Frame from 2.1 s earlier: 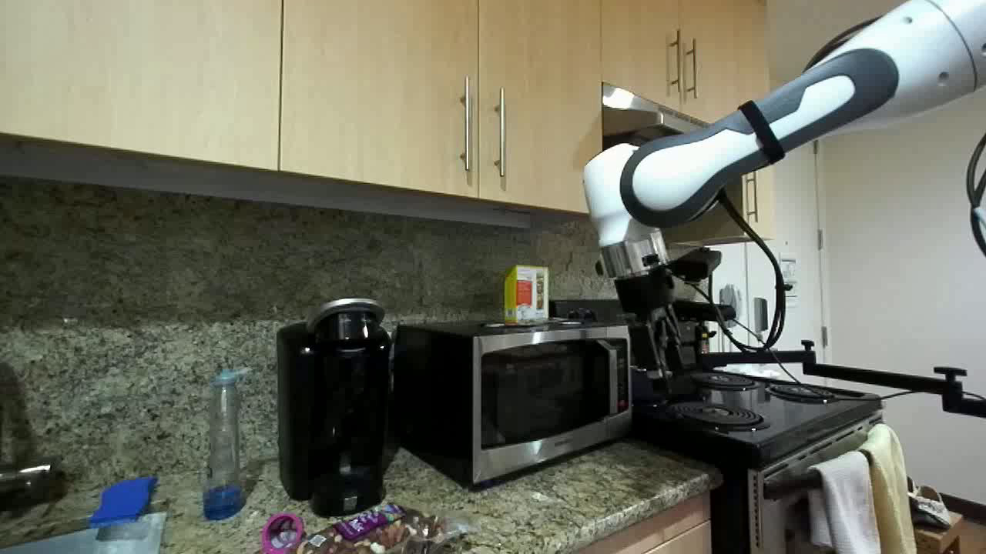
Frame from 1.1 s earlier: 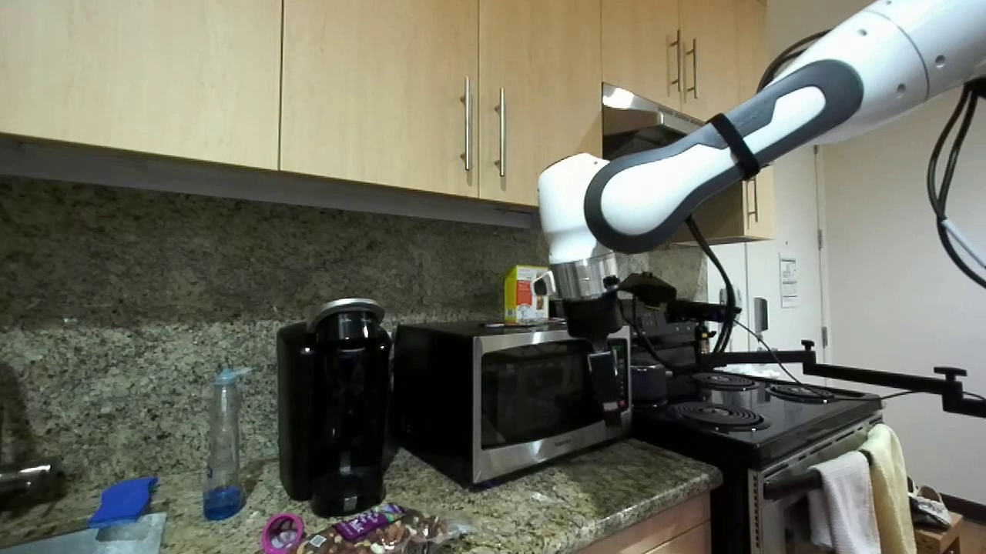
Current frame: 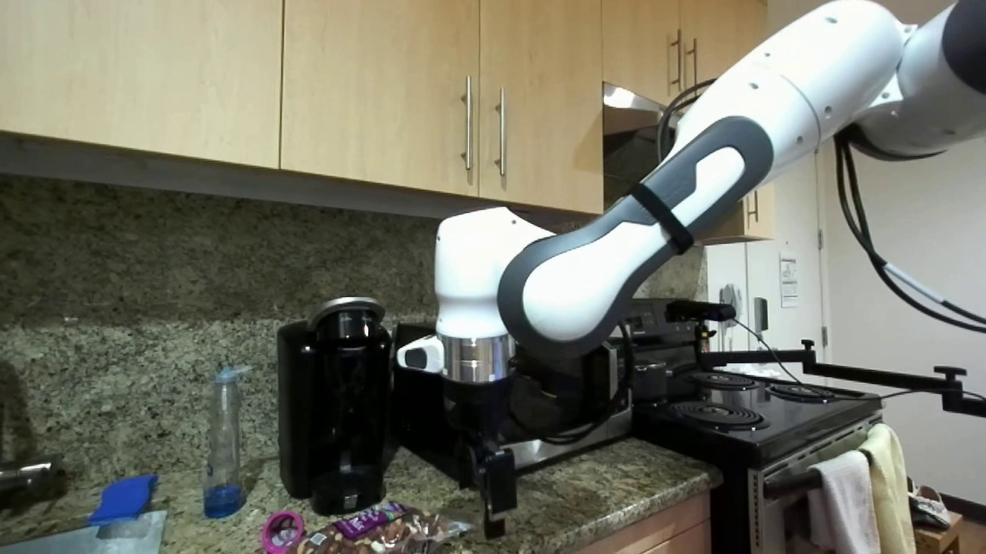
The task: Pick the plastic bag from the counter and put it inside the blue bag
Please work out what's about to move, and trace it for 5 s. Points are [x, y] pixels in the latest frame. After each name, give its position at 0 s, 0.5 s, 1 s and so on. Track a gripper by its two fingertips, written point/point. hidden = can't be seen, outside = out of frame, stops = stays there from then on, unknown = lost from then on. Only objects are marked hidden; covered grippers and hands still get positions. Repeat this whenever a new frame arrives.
clear plastic bag of trail mix: [374, 537] [374, 537] [374, 537] [374, 537] [368, 537] [357, 538] [335, 529] [298, 515] [273, 542] [224, 544] [175, 546]
gripper: [469, 488]/[493, 534] [462, 487]/[485, 533] [413, 505]/outside [385, 518]/outside [366, 522]/outside [362, 533]/outside [343, 540]/outside [329, 497]/[331, 509] outside [223, 552]/outside outside

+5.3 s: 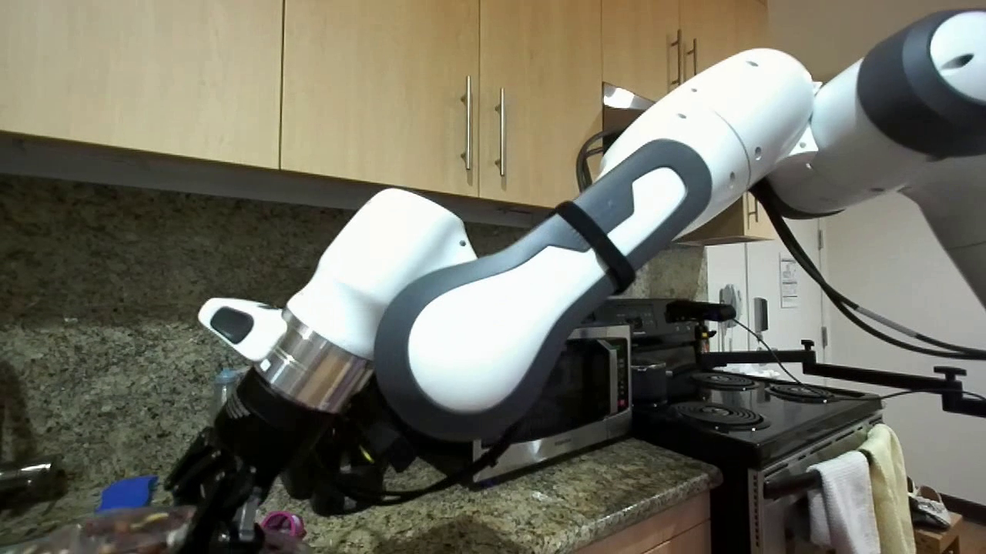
clear plastic bag of trail mix: [142, 548] [55, 427] [33, 382] [121, 427] [225, 485] [342, 524] [473, 542] hidden hidden hidden hidden
gripper: outside outside outside [130, 329]/[134, 328] outside outside outside outside outside outside outside

